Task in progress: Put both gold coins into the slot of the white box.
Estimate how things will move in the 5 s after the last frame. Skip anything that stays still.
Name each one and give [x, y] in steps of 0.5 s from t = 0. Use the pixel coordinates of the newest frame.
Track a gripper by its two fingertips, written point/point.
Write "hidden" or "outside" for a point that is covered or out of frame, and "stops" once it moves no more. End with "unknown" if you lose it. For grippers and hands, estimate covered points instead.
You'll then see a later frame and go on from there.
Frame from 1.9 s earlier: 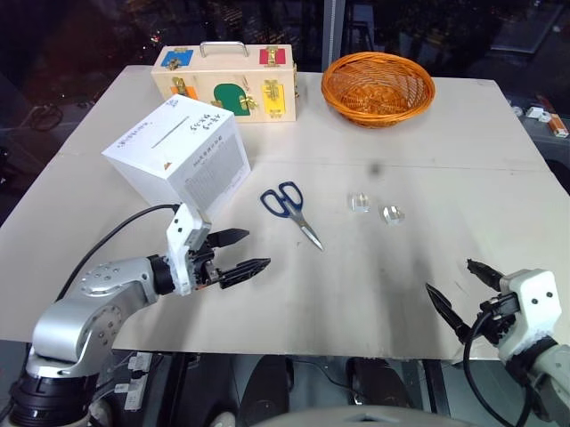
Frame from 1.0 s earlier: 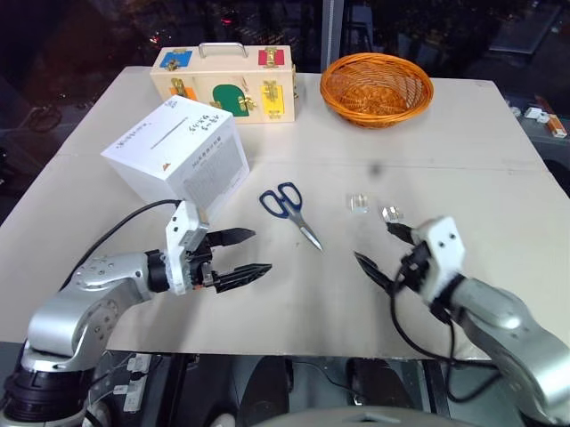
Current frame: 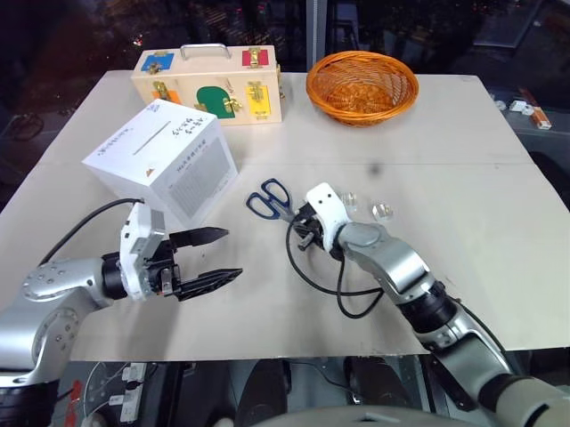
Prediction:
blue-handled scissors: [281, 209] [408, 208] [476, 259] [485, 271] [475, 271] hidden hidden hidden hidden [487, 271] [487, 271]
gold coin: [382, 209] [392, 211] [391, 212] [390, 212] [390, 212] [390, 212] [390, 212] [384, 207] [362, 201] [342, 197] [338, 203]
left gripper: [229, 231]/[243, 270] [259, 225]/[270, 266] [285, 222]/[292, 264] [290, 221]/[297, 263] [283, 218]/[294, 259] [279, 220]/[292, 262] [276, 222]/[289, 263] [284, 212]/[295, 247] [308, 198]/[315, 220] [330, 186]/[333, 198] [333, 191]/[334, 197]
right gripper: [295, 224]/[300, 218] [420, 239]/[427, 231] [482, 284]/[488, 277] [456, 245]/[473, 236] [408, 222]/[422, 210] [394, 217]/[404, 207] [390, 214]/[396, 208] [383, 209]/[387, 204] [359, 203]/[367, 196] [337, 201]/[347, 191] [332, 205]/[342, 196]

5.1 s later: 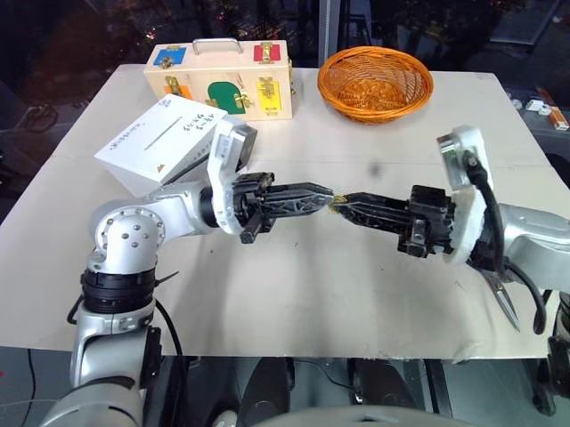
gold coin: [338, 204] [340, 197] [376, 202] [398, 206] [395, 210] [395, 210] [395, 210] [395, 210] [395, 208] [391, 179] [366, 177]
left gripper: [333, 192]/[334, 197] [328, 203]/[329, 208] [307, 201]/[311, 219] [290, 194]/[301, 229] [290, 193]/[301, 230] [290, 192]/[302, 230] [290, 193]/[302, 230] [290, 196]/[301, 231] [289, 200]/[299, 235] [293, 189]/[304, 218] [307, 184]/[314, 203]
right gripper: [331, 206]/[342, 197] [337, 198]/[346, 189] [374, 204]/[380, 197] [397, 208]/[401, 203] [396, 213]/[403, 205] [393, 214]/[408, 202] [394, 213]/[404, 205] [393, 211]/[397, 206] [395, 210]/[399, 205] [390, 182]/[395, 177] [366, 181]/[372, 174]

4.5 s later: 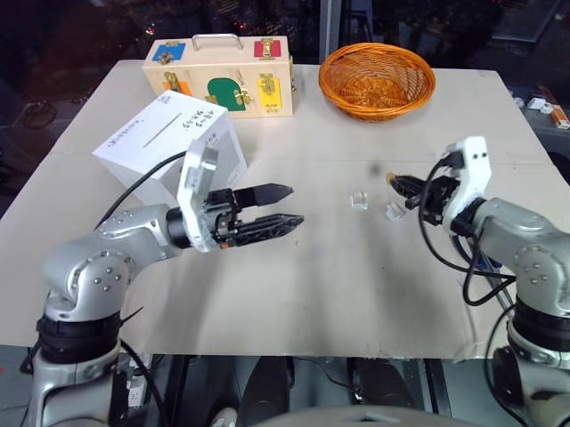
gold coin: [391, 179] [366, 177] [341, 175] [331, 174] [331, 172] [284, 143] [223, 125] [174, 122] [149, 120] [152, 119] [154, 118]
left gripper: [293, 189]/[304, 218] [307, 184]/[314, 203] [321, 178]/[325, 188] [328, 177]/[331, 181] [326, 175]/[329, 179] [280, 146]/[282, 150] [223, 129]/[225, 133] [176, 127]/[178, 130] [153, 126]/[155, 129] stops
right gripper: [390, 182]/[395, 177] [366, 181]/[372, 174] [342, 179]/[349, 170] [332, 179]/[340, 169] [331, 179]/[341, 168] [341, 180]/[365, 149] [333, 178]/[358, 131] [314, 184]/[332, 127] [303, 188]/[317, 125] [302, 190]/[317, 128] [302, 192]/[316, 130]

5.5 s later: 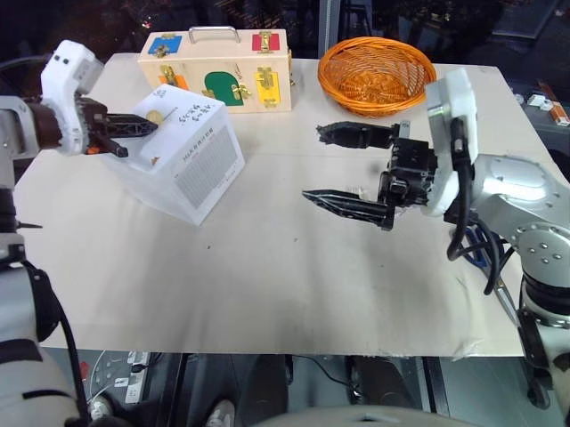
gold coin: [361, 195] [361, 195] [361, 195] [361, 195] [361, 195] [354, 192] [354, 192] [354, 192] [354, 192] [354, 192] [363, 176]
left gripper: [157, 125]/[159, 127] [155, 125]/[157, 127] [154, 125]/[155, 127] [154, 125]/[155, 127] [165, 121]/[167, 125] [265, 172]/[281, 202] [258, 181]/[277, 210] [253, 186]/[273, 215] [252, 186]/[273, 214] [251, 189]/[271, 217] [250, 185]/[270, 210]
right gripper: [302, 192]/[316, 130] [302, 192]/[316, 130] [301, 192]/[316, 130] [301, 192]/[316, 130] [303, 193]/[319, 131] [352, 196]/[383, 178] [351, 191]/[373, 180] [351, 189]/[365, 182] [354, 194]/[359, 187] [353, 192]/[357, 187] [362, 178]/[366, 173]

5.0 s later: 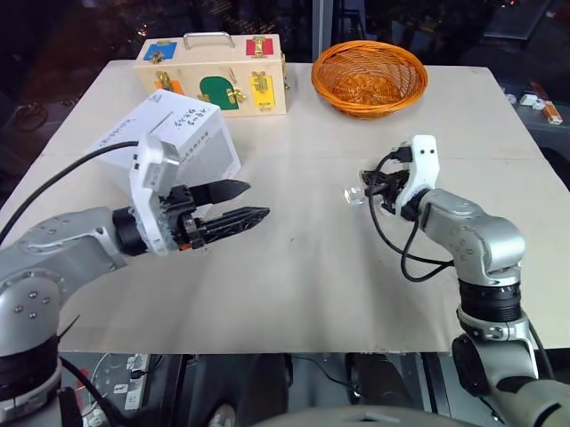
gold coin: [363, 176] [319, 144] [314, 141] [312, 141] [304, 142] [164, 93] [147, 119] [150, 121] [151, 124] hidden hidden
left gripper: [250, 185]/[270, 210] [293, 141]/[304, 152] [312, 139]/[315, 142] [312, 141]/[314, 145] [301, 143]/[305, 147] [166, 95]/[167, 99] [149, 119]/[151, 122] [151, 122]/[153, 125] [169, 110]/[170, 113] [244, 80]/[250, 87] [278, 176]/[293, 191]
right gripper: [362, 178]/[366, 173] [322, 143]/[327, 135] [317, 139]/[322, 131] [313, 141]/[319, 132] [313, 148]/[316, 133] [328, 196]/[340, 134] [322, 206]/[331, 139] [321, 210]/[332, 144] [327, 202]/[342, 139] [356, 197]/[383, 147] [402, 229]/[432, 186]

